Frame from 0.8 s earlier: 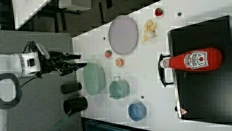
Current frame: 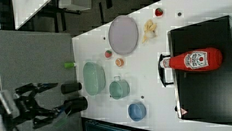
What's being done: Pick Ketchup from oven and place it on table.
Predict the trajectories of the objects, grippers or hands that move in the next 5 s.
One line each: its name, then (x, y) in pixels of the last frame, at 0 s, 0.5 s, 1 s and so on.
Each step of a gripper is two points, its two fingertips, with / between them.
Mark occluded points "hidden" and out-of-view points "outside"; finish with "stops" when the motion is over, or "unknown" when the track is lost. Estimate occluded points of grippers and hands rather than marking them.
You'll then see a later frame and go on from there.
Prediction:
red plush ketchup bottle: (194, 60) (194, 60) (194, 61) (195, 63) (196, 66) (195, 60) (175, 61) (150, 63) (122, 65) (97, 67) (111, 70)
black two-finger gripper: (58, 84)/(72, 102) (115, 73)/(125, 95) (162, 64)/(168, 88) (175, 61)/(180, 82) (189, 58)/(191, 77) (189, 52)/(192, 70) (171, 52)/(173, 71) (146, 56)/(150, 72) (119, 60)/(126, 73) (94, 63)/(103, 73) (103, 64)/(111, 75)

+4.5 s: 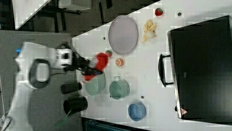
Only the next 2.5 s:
red plush ketchup bottle: (96, 67) (110, 70) (125, 73) (139, 77) stops
black two-finger gripper: (94, 63)/(102, 73) (103, 64)/(111, 75) (112, 65)/(120, 76) (121, 67)/(129, 77) (87, 64)/(97, 78) (53, 62)/(65, 78)

